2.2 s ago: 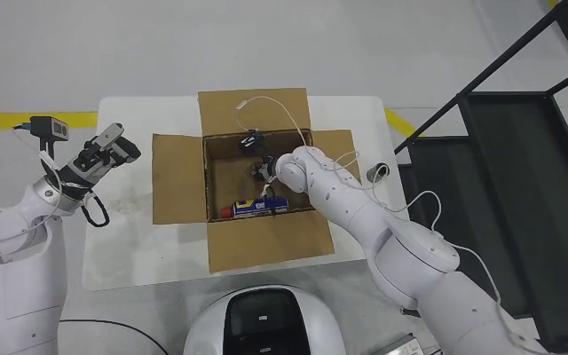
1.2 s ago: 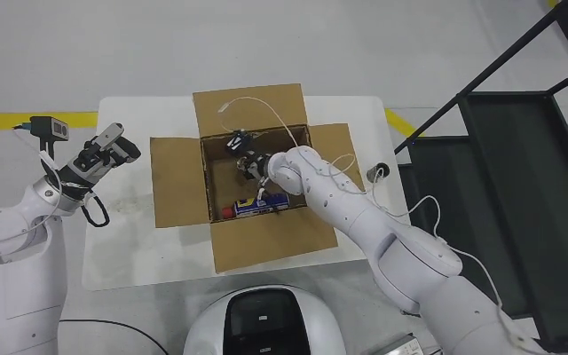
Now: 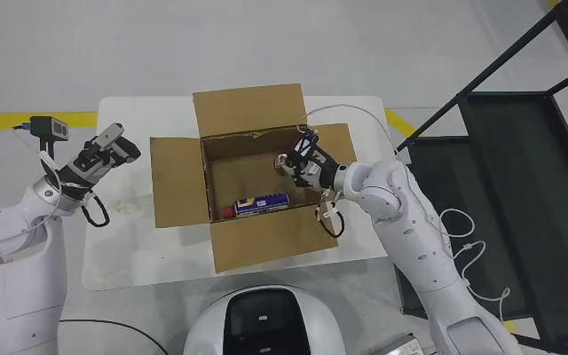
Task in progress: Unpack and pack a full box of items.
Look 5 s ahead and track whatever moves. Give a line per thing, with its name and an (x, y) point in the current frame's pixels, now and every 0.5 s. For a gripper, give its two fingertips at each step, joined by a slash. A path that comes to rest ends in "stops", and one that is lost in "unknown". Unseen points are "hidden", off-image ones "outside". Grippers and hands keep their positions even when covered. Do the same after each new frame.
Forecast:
round silver metal part: (282, 164) (292, 165) (338, 176) (372, 192) (383, 196) (381, 195) (379, 194) (379, 194) hidden (379, 194) hidden
robot's left gripper: (137, 140)/(118, 126) (137, 140)/(118, 126) (137, 140)/(118, 126) (137, 140)/(118, 126) (137, 140)/(118, 126) (137, 140)/(118, 126) (137, 140)/(118, 126) (137, 140)/(118, 126) (137, 140)/(118, 126) (137, 140)/(118, 126) (126, 145)/(105, 131)
robot's right gripper: (281, 167)/(282, 166) (281, 167)/(282, 166) (335, 177)/(336, 176) (378, 190)/(379, 189) (379, 198)/(380, 197) (378, 195)/(379, 195) (367, 191)/(390, 186) (372, 177)/(410, 163) (318, 191)/(347, 149) (316, 193)/(344, 150) (282, 203)/(284, 149)

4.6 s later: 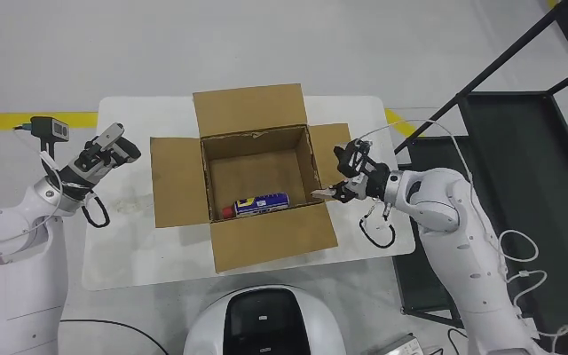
blue spray can with red cap: (257, 205) (257, 205) (257, 205) (257, 205) (257, 205) (257, 205) (255, 204) (254, 191) (255, 180) (257, 170) (268, 159)
robot's left gripper: (137, 141)/(118, 127) (126, 145)/(105, 131) stops
robot's right gripper: (312, 198)/(334, 150) (276, 204)/(275, 151) (274, 200)/(274, 149) (269, 204)/(263, 157) (263, 214)/(254, 170) (260, 215)/(252, 173) (259, 216)/(253, 175) (258, 205)/(255, 186) (258, 193)/(256, 173) (261, 185)/(257, 165) (266, 179)/(265, 154)

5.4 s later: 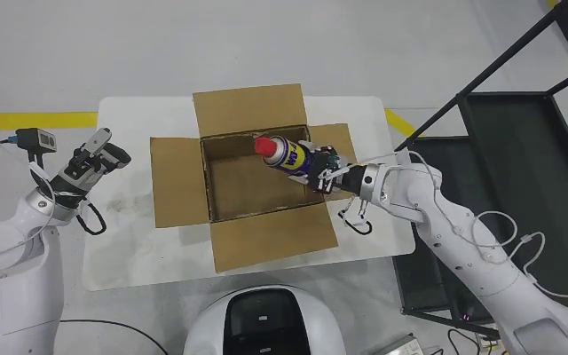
blue spray can with red cap: (287, 155) (288, 155) (321, 149) (377, 154) (401, 171) (401, 187) (402, 201) (401, 204) (399, 206) (396, 207) (393, 208)
robot's right gripper: (287, 178)/(295, 150) (289, 178)/(297, 150) (297, 171)/(308, 144) (374, 166)/(393, 150) (382, 170)/(402, 156) (389, 192)/(407, 180) (387, 205)/(406, 196) (387, 203)/(406, 195) (388, 206)/(405, 203) (383, 203)/(400, 200) (378, 205)/(396, 203)

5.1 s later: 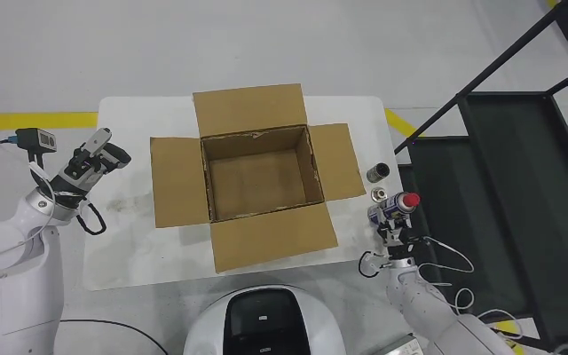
blue spray can with red cap: (392, 209) (392, 210) (392, 210) (392, 210) (392, 209) (410, 207) (415, 198) (412, 185) (399, 171) (370, 165) (341, 159)
robot's right gripper: (376, 207)/(395, 205) (374, 233)/(412, 228) (373, 228)/(412, 222) (365, 211)/(403, 207) (372, 203)/(402, 202) (400, 202)/(419, 200) (395, 191)/(421, 180) (396, 189)/(422, 178) (369, 169)/(398, 149) (344, 169)/(366, 144) (339, 172)/(359, 145)

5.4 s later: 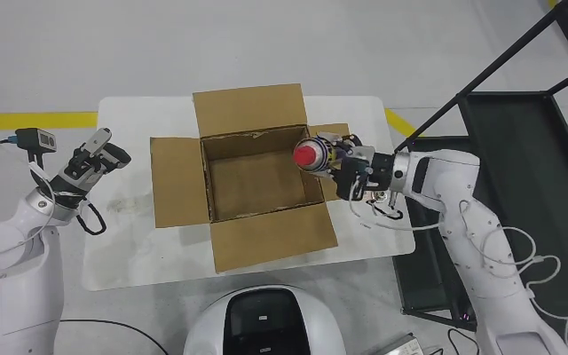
blue spray can with red cap: (318, 154) (303, 164) (288, 174) (273, 186) (260, 202) stops
robot's right gripper: (309, 172)/(314, 141) (281, 193)/(278, 166) (280, 197)/(277, 172) (279, 206)/(273, 164) (274, 181)/(285, 124) (330, 174)/(364, 130) (332, 174)/(366, 131) (369, 190)/(404, 159) (371, 195)/(405, 165) (365, 208)/(396, 181) (367, 198)/(388, 184)

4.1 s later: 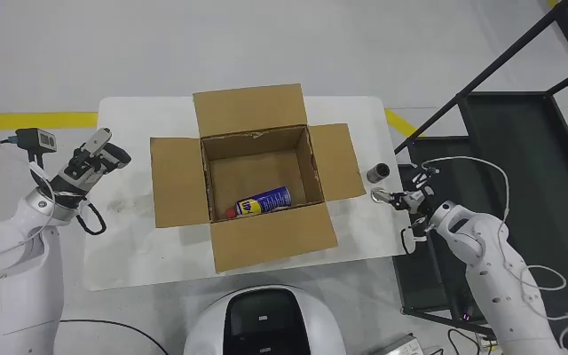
round silver metal part: (379, 194) (379, 194) (379, 194) (379, 194) (383, 194) (387, 192) (377, 186) (356, 177) (347, 175) (346, 175) (308, 169)
robot's right gripper: (371, 195)/(406, 166) (364, 205)/(394, 181) (367, 198)/(386, 186) (369, 195)/(382, 188) (375, 192)/(381, 188) (382, 187)/(385, 185) (388, 190)/(391, 187) (355, 174)/(358, 169) (341, 175)/(343, 170) (341, 175)/(343, 170) (305, 154)/(307, 148)

